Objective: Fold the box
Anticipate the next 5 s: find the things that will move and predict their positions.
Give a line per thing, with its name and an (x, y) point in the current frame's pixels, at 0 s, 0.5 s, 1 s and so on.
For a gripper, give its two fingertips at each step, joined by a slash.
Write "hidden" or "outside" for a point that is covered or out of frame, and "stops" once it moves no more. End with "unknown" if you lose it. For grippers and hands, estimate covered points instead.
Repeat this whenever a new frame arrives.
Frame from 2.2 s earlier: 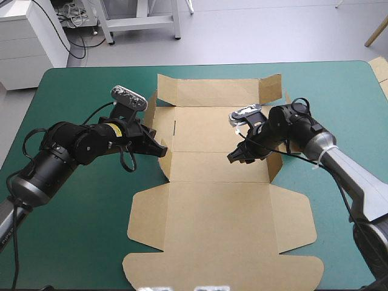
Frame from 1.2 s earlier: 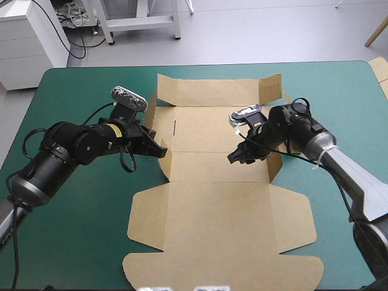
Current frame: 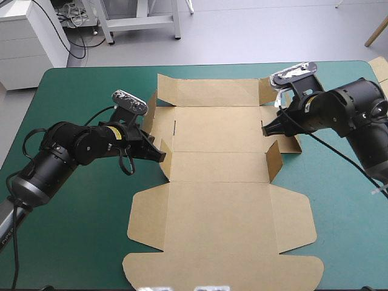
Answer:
brown cardboard box: (221, 189) (221, 189) (221, 189) (221, 189) (222, 189) (227, 189) (235, 186) (231, 184) (213, 185) (205, 185) (205, 186)
left gripper: (151, 143)/(149, 138) (151, 142)/(149, 137) (152, 142)/(149, 137) (152, 142)/(149, 138) (152, 142)/(149, 138) (150, 137)/(147, 132) (143, 130)/(141, 125) stops
right gripper: (279, 123)/(283, 121) (276, 143)/(289, 139) (269, 159)/(290, 155) (269, 164)/(284, 160) (272, 164)/(278, 163) (272, 161)/(276, 160) (270, 147)/(273, 145) (253, 133)/(255, 130) (224, 131)/(225, 128) (209, 134)/(209, 130) (205, 136)/(205, 129)

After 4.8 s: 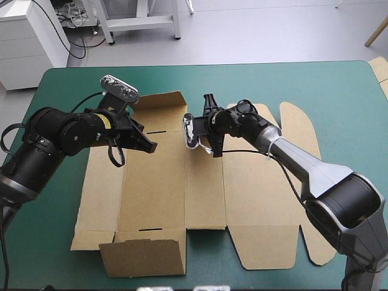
left gripper: (141, 131)/(138, 126) (142, 132)/(139, 127) (140, 133)/(137, 128) (138, 134)/(135, 129) (129, 135)/(127, 130) (88, 135)/(87, 130) (36, 141)/(35, 136) (53, 171)/(53, 166) (65, 177)/(65, 172) (77, 182)/(77, 177) (98, 192)/(93, 191)
right gripper: (205, 135)/(205, 131) (204, 138)/(204, 126) (226, 133)/(232, 120) (249, 127)/(261, 114) (275, 123)/(292, 110) (311, 121)/(331, 111) (316, 122)/(336, 112) stops

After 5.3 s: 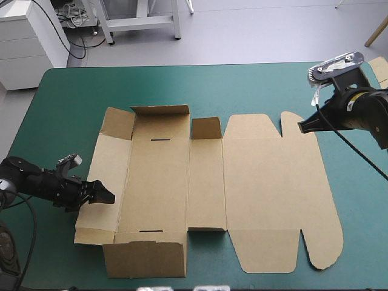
brown cardboard box: (206, 189) (207, 188) (208, 188) (208, 180) (214, 172) (221, 178) (214, 189) (209, 194) (196, 202) stops
left gripper: (115, 200)/(105, 204) (115, 202)/(109, 205) (116, 204)/(113, 206) (115, 183)/(113, 185) (119, 153)/(116, 153) (134, 134)/(131, 130) (147, 129)/(146, 125) (157, 133)/(156, 128) (157, 136)/(158, 130) (159, 139)/(159, 133) (160, 141)/(161, 135)
right gripper: (316, 123)/(336, 113) (316, 123)/(336, 114) (316, 124)/(336, 114) (331, 130)/(352, 120) (353, 140)/(374, 130) (363, 147)/(384, 136) (363, 147)/(384, 136) (363, 146)/(384, 136) (358, 144)/(379, 133) (334, 133)/(347, 125) (309, 122)/(316, 118)

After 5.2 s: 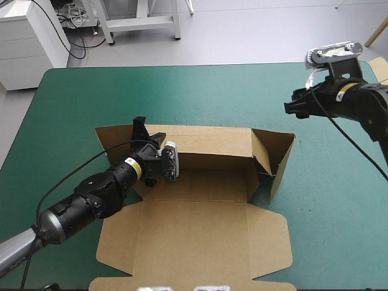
left gripper: (161, 142)/(161, 136) (161, 142)/(161, 136) (161, 142)/(161, 136) (160, 142)/(161, 136) (160, 142)/(161, 136) (160, 142)/(161, 136) (161, 142)/(161, 136) (161, 142)/(162, 136) (161, 142)/(162, 135) (162, 141)/(162, 135) (163, 155)/(165, 133)
right gripper: (298, 116)/(301, 114) (277, 122)/(281, 120) (257, 128)/(261, 127) (263, 140)/(268, 138) (267, 151)/(271, 149) (262, 166)/(265, 163) (257, 181)/(259, 176) (247, 186)/(248, 181) (242, 185)/(245, 180) (241, 177)/(248, 174) (244, 174)/(249, 172)

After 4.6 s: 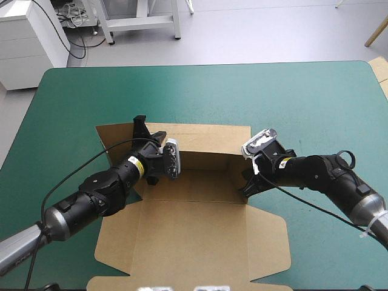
brown cardboard box: (188, 205) (190, 205) (231, 204) (237, 201) (234, 202) (231, 202) (227, 203) (224, 203) (224, 202) (230, 198) (231, 196)
left gripper: (162, 141)/(162, 135) (166, 159)/(167, 132) (202, 171)/(203, 134) (210, 180)/(210, 138) (186, 164)/(180, 125) (144, 153)/(138, 119) (102, 142)/(96, 114) (87, 137)/(80, 111) stops
right gripper: (241, 176)/(249, 172) (245, 173)/(250, 171) (266, 156)/(271, 154) (274, 154)/(278, 152) (273, 155)/(278, 153) (273, 158)/(277, 155) (273, 160)/(277, 157) (274, 163)/(278, 161) (273, 159)/(277, 157) (263, 139)/(269, 137) (255, 132)/(266, 128)

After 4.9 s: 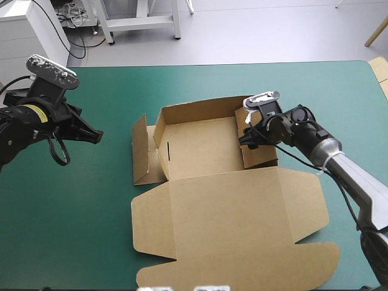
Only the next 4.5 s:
brown cardboard box: (231, 196) (230, 195) (229, 195) (229, 195) (235, 195) (243, 194) (261, 170) (274, 152) (262, 153) (261, 153)
left gripper: (87, 136)/(81, 110) (87, 136)/(81, 110) (87, 137)/(81, 111) (90, 138)/(84, 113) (92, 140)/(86, 115) (93, 141)/(87, 117) (98, 141)/(93, 126) (85, 136)/(83, 130) (79, 140)/(77, 135) (107, 142)/(106, 137)
right gripper: (253, 136)/(266, 132) (262, 122)/(267, 119) (264, 120)/(268, 118) (253, 130)/(274, 124) (259, 132)/(275, 127) (270, 131)/(275, 128) (300, 106)/(304, 104) (327, 95)/(331, 93) (318, 92)/(322, 89) (317, 92)/(321, 89)

